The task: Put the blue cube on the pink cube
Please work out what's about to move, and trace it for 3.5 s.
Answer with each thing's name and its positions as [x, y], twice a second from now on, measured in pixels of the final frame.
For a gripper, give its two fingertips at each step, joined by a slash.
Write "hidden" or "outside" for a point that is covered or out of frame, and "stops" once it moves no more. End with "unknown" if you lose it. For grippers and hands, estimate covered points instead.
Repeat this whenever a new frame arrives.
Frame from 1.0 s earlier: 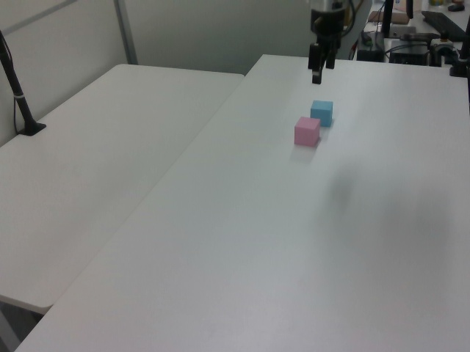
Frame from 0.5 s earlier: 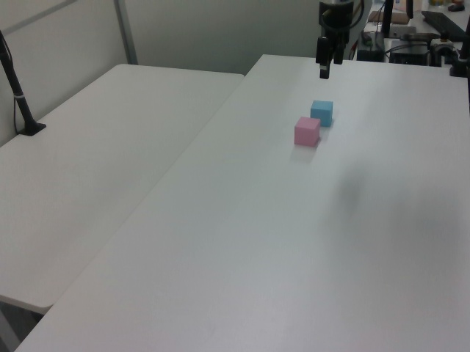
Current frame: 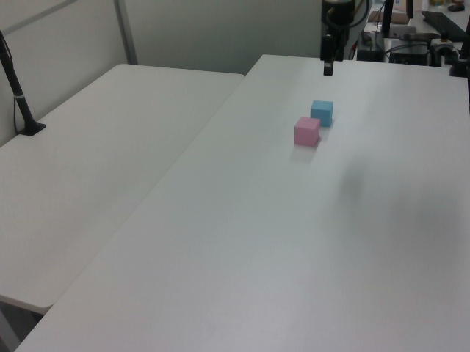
blue cube: [322, 114] [322, 114] [322, 114] [322, 113] [314, 108] [303, 111] [303, 115] [303, 115]
gripper: [339, 62]/[328, 75] [339, 73]/[330, 86] [338, 95]/[330, 108] [330, 105]/[323, 117] [322, 96]/[317, 104] [310, 106]/[304, 115] [317, 95]/[307, 109] [326, 70]/[314, 84]

